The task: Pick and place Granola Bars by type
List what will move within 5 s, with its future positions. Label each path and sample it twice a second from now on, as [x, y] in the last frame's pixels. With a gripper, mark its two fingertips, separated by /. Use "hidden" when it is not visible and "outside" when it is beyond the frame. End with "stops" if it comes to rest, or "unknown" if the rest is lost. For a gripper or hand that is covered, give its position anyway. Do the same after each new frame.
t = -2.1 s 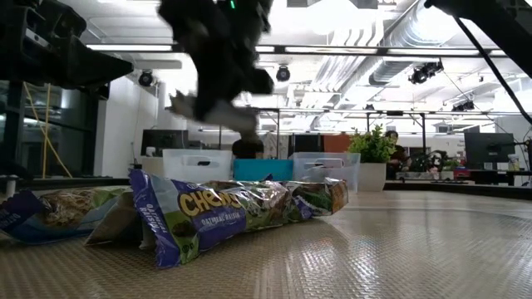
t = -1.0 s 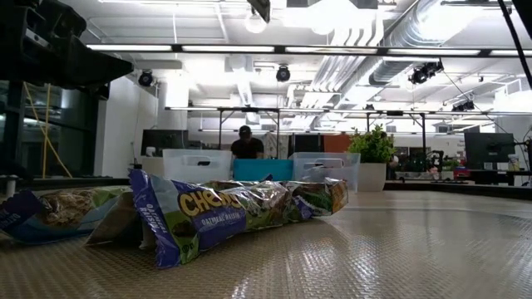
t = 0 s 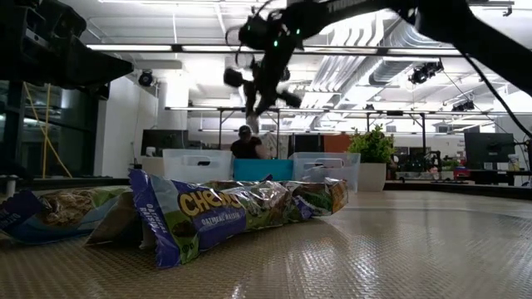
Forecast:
silver-wrapped granola bar: [251, 117] [264, 139] [273, 155] [274, 155] hidden hidden hidden hidden hidden hidden hidden
right gripper: [248, 117]/[255, 116] [259, 139]/[267, 137] [267, 155]/[275, 153] [266, 156]/[275, 155] [264, 157]/[274, 158] [256, 152]/[267, 155] [254, 116]/[264, 120] [249, 55]/[257, 66] [246, 8]/[253, 22] outside outside

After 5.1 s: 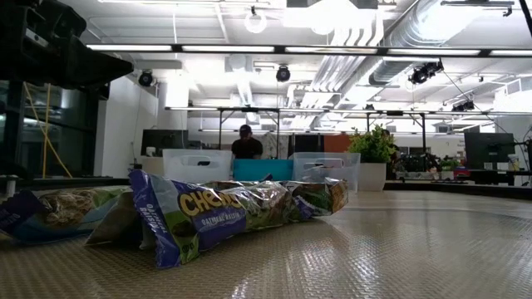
green and brown granola bar: [276, 199] [276, 199] [276, 199] [276, 199] [276, 199] [276, 199] [276, 199] [277, 200] [275, 199] [274, 195] [272, 183]
right gripper: outside outside outside [186, 96]/[216, 107] [196, 120]/[223, 128] [200, 150]/[234, 157] [213, 179]/[243, 178] [219, 214]/[244, 208] [228, 221]/[242, 215] [233, 216]/[241, 212] [232, 192]/[243, 190]

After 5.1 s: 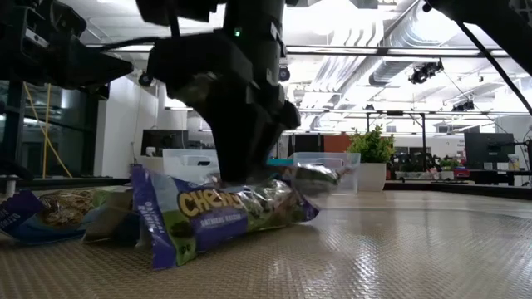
green and brown granola bar: [272, 180] [250, 116] [213, 38] [204, 23] [222, 46] [244, 71] [266, 93] [267, 131] [258, 152] stops
right gripper: [232, 186]/[244, 184] [204, 119]/[219, 120] [183, 34]/[201, 37] [182, 13]/[200, 18] [205, 35]/[219, 40] [236, 62]/[245, 63] [263, 85]/[271, 85] [261, 125]/[271, 125] [253, 146]/[262, 147] [258, 149]/[269, 149] [257, 148]/[267, 149]

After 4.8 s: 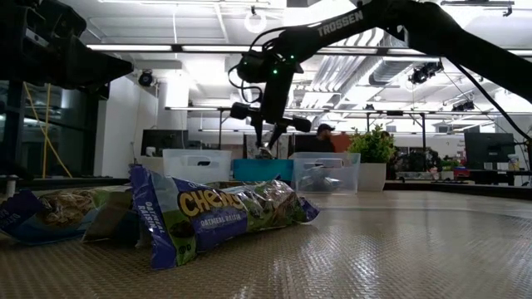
right gripper: [258, 149]/[269, 149] [255, 148]/[265, 149] [249, 147]/[261, 150] [241, 140]/[254, 145] [229, 87]/[239, 98] [225, 38]/[232, 54] outside outside outside outside [133, 100]/[221, 128]

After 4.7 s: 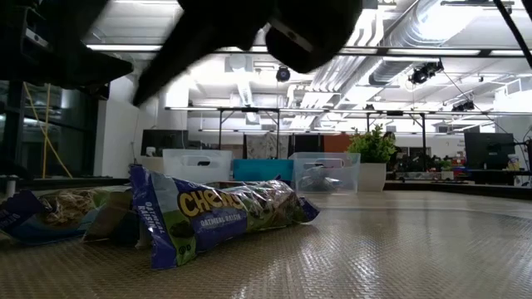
purple Chewy granola bar: [219, 213] [219, 213] [219, 213] [219, 213] [219, 215] [224, 215] [232, 213] [260, 196] [285, 169] [318, 196] [367, 208]
blue and silver granola bar: [170, 212] [170, 212] [170, 212] [170, 212] [171, 212] [177, 210] [184, 207] [209, 201] [241, 189] [263, 201] [266, 203]
right gripper: [52, 71]/[136, 104] [188, 120]/[278, 145] [223, 145]/[307, 157] [224, 176]/[313, 185] [225, 211]/[320, 219] [234, 226]/[313, 235] [246, 227]/[298, 235] [275, 190]/[315, 202] [285, 151]/[315, 161] [283, 162]/[321, 167] [305, 165]/[367, 164]

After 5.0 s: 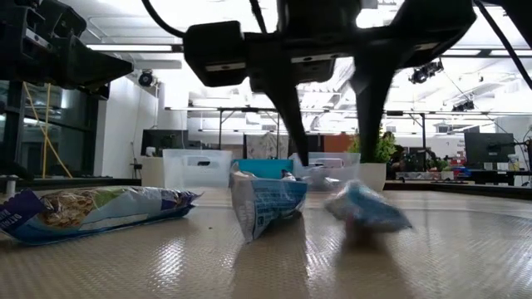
purple Chewy granola bar: [367, 208] [364, 212] [357, 213] [347, 212] [347, 213] [348, 178] [323, 102] hidden hidden hidden hidden
right gripper: [305, 165]/[367, 164] [328, 179]/[391, 172] [332, 208]/[398, 201] [327, 218]/[383, 219] [336, 218]/[366, 218] [336, 177]/[366, 176] [314, 104]/[339, 103] outside outside outside outside

